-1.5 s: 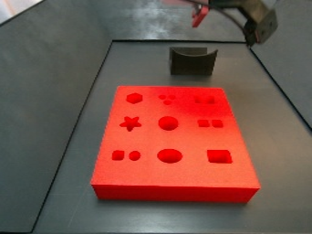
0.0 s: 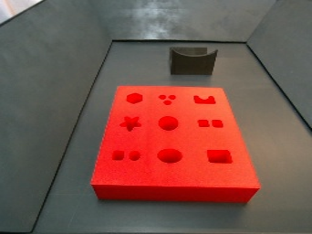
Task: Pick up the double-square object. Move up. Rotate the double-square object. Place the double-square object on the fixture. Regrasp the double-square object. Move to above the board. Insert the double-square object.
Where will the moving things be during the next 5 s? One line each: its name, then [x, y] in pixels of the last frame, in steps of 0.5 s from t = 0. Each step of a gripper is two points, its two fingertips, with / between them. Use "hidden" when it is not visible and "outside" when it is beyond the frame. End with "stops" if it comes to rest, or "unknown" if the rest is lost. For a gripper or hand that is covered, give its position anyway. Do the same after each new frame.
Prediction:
red double-square peg: hidden hidden [150, 1] [166, 17] [190, 34] [209, 50] [208, 71] [205, 80] [208, 81] [214, 83] [218, 86]
gripper: outside outside outside outside [213, 26]/[180, 23] [229, 48]/[200, 43] [224, 72]/[200, 64] [217, 83]/[199, 71] [214, 84]/[204, 72] [216, 80]/[208, 69] [223, 92]/[216, 81]

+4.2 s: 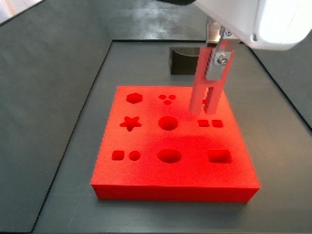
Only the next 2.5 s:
red double-square peg: [211, 81] [215, 84] [219, 88] [220, 95] [211, 106] [207, 111]
red board with shaped holes: [174, 140] [174, 140] [174, 140] [174, 140] [169, 141] [166, 141]
gripper: [216, 82]/[207, 70] [216, 81]/[209, 70] [224, 91]/[216, 80] [225, 97]/[218, 85] [212, 107]/[207, 96] [208, 117]/[204, 104]

